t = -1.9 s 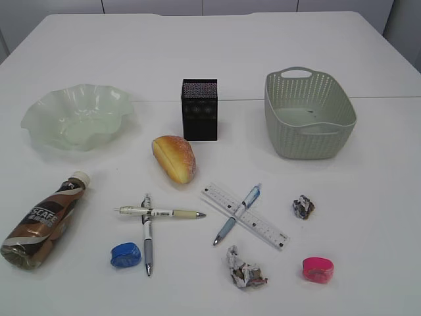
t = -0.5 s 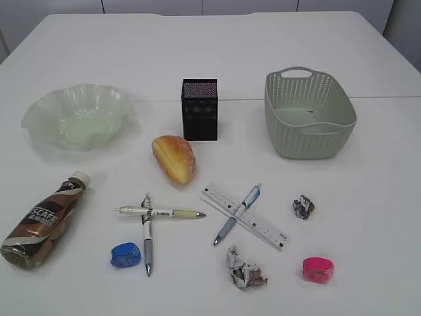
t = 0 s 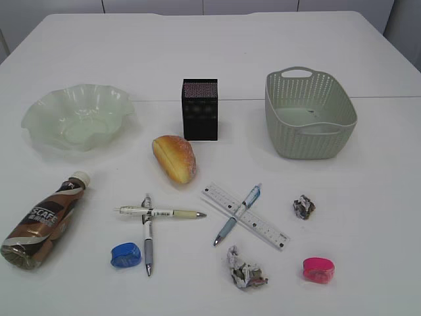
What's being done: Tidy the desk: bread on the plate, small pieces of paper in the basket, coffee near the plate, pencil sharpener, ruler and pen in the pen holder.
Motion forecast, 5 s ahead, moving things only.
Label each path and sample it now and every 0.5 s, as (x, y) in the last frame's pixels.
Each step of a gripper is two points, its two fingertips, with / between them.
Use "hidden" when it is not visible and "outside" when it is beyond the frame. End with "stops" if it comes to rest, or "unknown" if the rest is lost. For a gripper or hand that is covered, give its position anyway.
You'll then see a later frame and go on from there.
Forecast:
robot's left gripper: outside outside outside (25, 92)/(64, 80) (116, 94)/(153, 86) (156, 112)/(189, 98) (160, 140)/(195, 124) (159, 149)/(193, 134) (161, 154)/(193, 138) (156, 155)/(187, 139) (167, 165)/(195, 147)
robot's right gripper: outside outside outside outside (416, 165)/outside (401, 160)/outside (393, 158)/outside stops

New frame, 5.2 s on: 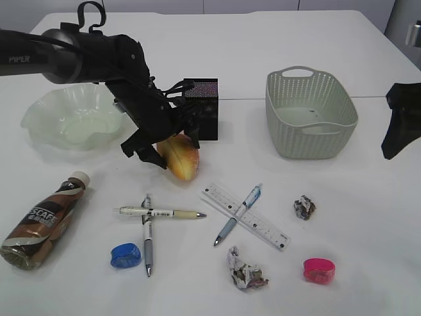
bread roll: (178, 157) (180, 157) (146, 137) (130, 98) (68, 86) (66, 105) (66, 120) (68, 113) (70, 104) (70, 108) (70, 118)
robot's left gripper: (168, 164)/(195, 147) (175, 160)/(188, 152) (139, 136)/(154, 132) (123, 95)/(138, 91) (58, 81)/(75, 80) (49, 103)/(67, 102) (53, 118)/(76, 115) (51, 109)/(83, 105) (53, 103)/(86, 99) (48, 103)/(83, 99) (50, 93)/(82, 88)

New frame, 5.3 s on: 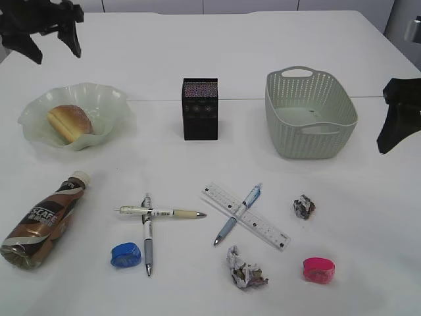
small crumpled paper ball: (304, 207) (304, 207) (304, 207) (304, 207) (304, 207) (304, 207) (304, 207) (305, 207) (306, 207) (306, 201) (314, 163)
robot's left gripper: (41, 56)/(74, 51) (16, 27)/(52, 21) outside outside stops
robot's right gripper: (386, 149)/outside (380, 156)/outside (374, 154)/(420, 164) (338, 156)/(380, 164) (309, 160)/(346, 159) (292, 199)/(320, 196) (292, 210)/(319, 206) (296, 212)/(319, 208) (299, 209)/(312, 207) (305, 202)/(305, 202) (285, 136)/(285, 136)

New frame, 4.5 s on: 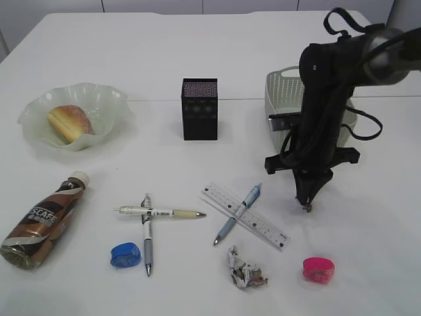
small crumpled paper ball: (306, 201) (315, 161) (323, 121) hidden hidden hidden hidden hidden hidden hidden hidden
robot's right gripper: (304, 200)/(305, 200) (284, 133)/(284, 133) (323, 87)/(323, 87) (314, 105)/(342, 104) (304, 91)/(335, 92) (315, 105)/(346, 108) (256, 183)/(290, 176) (241, 241)/(272, 228) (221, 253)/(251, 240) (227, 267)/(256, 252) (226, 271)/(255, 256)

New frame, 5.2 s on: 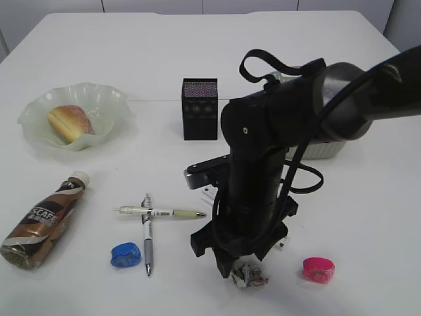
larger crumpled paper piece: (247, 272) (249, 273) (251, 279) (254, 285) (249, 270) (229, 207) (249, 97) (321, 69) (304, 92) (290, 121) (290, 121)
robot's right gripper: (225, 270)/(254, 256) (231, 286)/(259, 271) (232, 285)/(257, 271) (249, 284)/(250, 283) (239, 263)/(240, 262) (226, 203)/(226, 203) (249, 80)/(250, 80) (324, 61)/(324, 61) (306, 84)/(306, 84) (285, 100)/(311, 102) (291, 98)/(321, 100)

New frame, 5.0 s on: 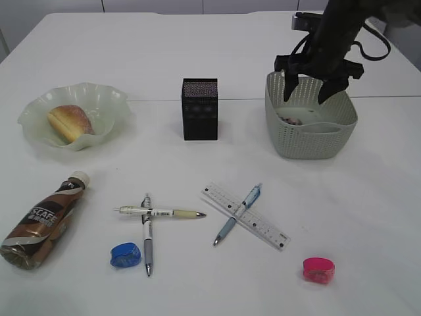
brown coffee bottle: (45, 222) (45, 222) (45, 222) (45, 222) (45, 222) (45, 222) (45, 222) (45, 222) (43, 221) (42, 214) (40, 199)
robot's left gripper: outside outside outside outside (19, 158)/(55, 167) (32, 188)/(65, 198) (37, 200)/(69, 210) (40, 211)/(72, 220) (46, 215)/(66, 221) (45, 218)/(62, 223) (45, 191)/(63, 195)
robot's right gripper: (291, 98)/(321, 100) (304, 79)/(336, 79) (326, 91)/(363, 92) (362, 122)/(405, 123) (358, 134)/(401, 136) (356, 133)/(400, 136) (358, 134)/(401, 136) stops

